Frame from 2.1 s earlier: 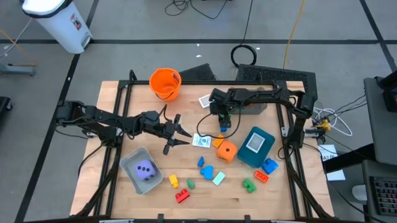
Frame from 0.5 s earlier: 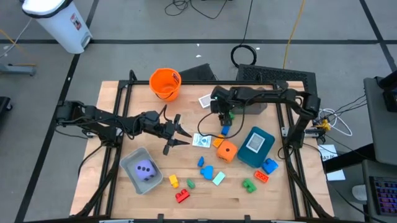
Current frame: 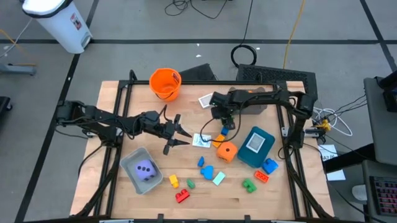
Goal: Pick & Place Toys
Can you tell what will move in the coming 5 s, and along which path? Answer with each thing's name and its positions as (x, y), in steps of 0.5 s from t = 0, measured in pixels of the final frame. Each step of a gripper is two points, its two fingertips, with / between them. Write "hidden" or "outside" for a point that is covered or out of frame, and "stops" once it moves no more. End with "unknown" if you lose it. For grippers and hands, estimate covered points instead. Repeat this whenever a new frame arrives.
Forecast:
green toy block: hidden hidden hidden hidden hidden hidden (243, 100) hidden hidden hidden (257, 98)
robot's right gripper: (225, 120)/(224, 112) (225, 121)/(224, 112) (223, 119)/(223, 114) (223, 116)/(223, 116) (221, 115)/(221, 115) (223, 97)/(223, 96) (250, 78)/(250, 78) (255, 83)/(255, 83) (256, 94)/(256, 93) (258, 92)/(259, 91) (256, 91)/(258, 89)

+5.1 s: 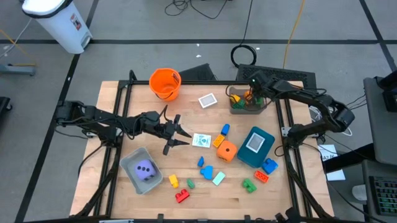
robot's left gripper: (192, 138)/(190, 144) (192, 138)/(190, 144) (191, 141)/(189, 147) (175, 140)/(175, 145) (159, 172)/(160, 177) (155, 183)/(157, 188) (148, 177)/(150, 182) (141, 162)/(144, 166) (137, 156)/(141, 160) stops
robot's right gripper: (256, 90)/(258, 88) (231, 93)/(233, 90) (213, 124)/(212, 117) (210, 141)/(209, 135) (211, 147)/(209, 141) (214, 153)/(212, 147) (215, 156)/(214, 150) stops

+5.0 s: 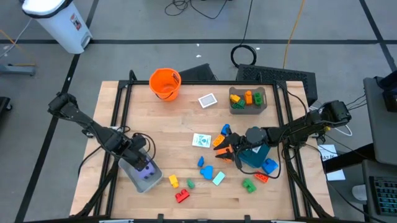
light grey plastic tub: (140, 169) (140, 169) (141, 170) (143, 172) (146, 175) (149, 180) (153, 185) (152, 181) (152, 177) (152, 175) (152, 172)
purple foam die: (145, 170) (145, 170) (146, 171) (148, 175) (151, 179) (156, 185) (160, 191) (158, 188) (158, 185) (158, 182) (159, 179)
robot's left gripper: (135, 154)/(139, 158) (137, 155)/(138, 157) (137, 155)/(138, 156) (142, 165)/(143, 165) (142, 171)/(143, 171) (150, 178)/(151, 179) (155, 184)/(155, 185) (157, 167)/(157, 167) (156, 159)/(157, 160) (152, 156)/(153, 157) (155, 170)/(156, 171)

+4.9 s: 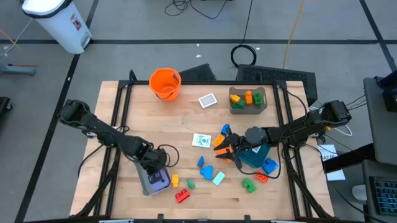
robot's left gripper: (156, 172)/(156, 172) (155, 154)/(155, 155) (155, 146)/(155, 147) (182, 135)/(182, 136) (199, 148)/(200, 150) (204, 142)/(204, 144) (206, 140)/(203, 153) (203, 154)/(199, 168) (201, 159)/(197, 172) (202, 155)/(199, 168) (202, 152)/(200, 166)
robot's right gripper: (216, 156)/(214, 150) (216, 156)/(214, 150) (216, 156)/(214, 150) (215, 156)/(214, 150) (216, 158)/(214, 152) (214, 153)/(213, 146) (224, 168)/(223, 161) (235, 165)/(236, 158) (237, 170)/(239, 163) (252, 186)/(253, 179) (265, 188)/(266, 183)

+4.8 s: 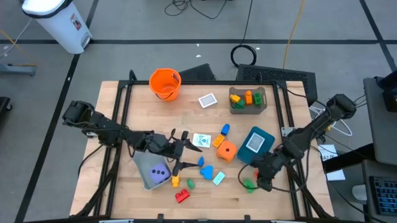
robot's left gripper: (202, 152)/(199, 166) (203, 150)/(200, 164) (205, 143)/(202, 157) (204, 135)/(204, 148) (204, 127)/(206, 140) stops
robot's right gripper: (259, 183)/(260, 178) (272, 187)/(273, 183) (277, 174)/(276, 169) (277, 169)/(275, 166) (264, 178)/(261, 174) (274, 164)/(269, 159) (286, 162)/(279, 150) (283, 168)/(276, 156) (276, 172)/(270, 160) (273, 170)/(267, 158) (269, 170)/(265, 161)

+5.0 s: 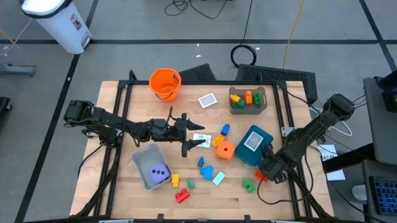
blue toy block: hidden hidden hidden (259, 140) hidden hidden hidden hidden hidden (253, 107) (253, 108)
robot's left gripper: (205, 128)/(206, 140) (205, 128)/(206, 140) (205, 128)/(206, 140) (205, 128)/(206, 140) (205, 128)/(206, 140) (206, 132)/(205, 145) (205, 133)/(205, 145) (205, 133)/(205, 145) (205, 133)/(205, 145) (205, 127)/(205, 140) (200, 119)/(199, 131)
robot's right gripper: (269, 170)/(265, 161) (270, 170)/(267, 163) (274, 170)/(272, 163) (270, 157)/(268, 150) (255, 128)/(255, 121) (250, 99)/(251, 92) (247, 101)/(248, 95) (249, 108)/(249, 102) (248, 109)/(248, 102) (244, 102)/(245, 93) (228, 110)/(229, 100)

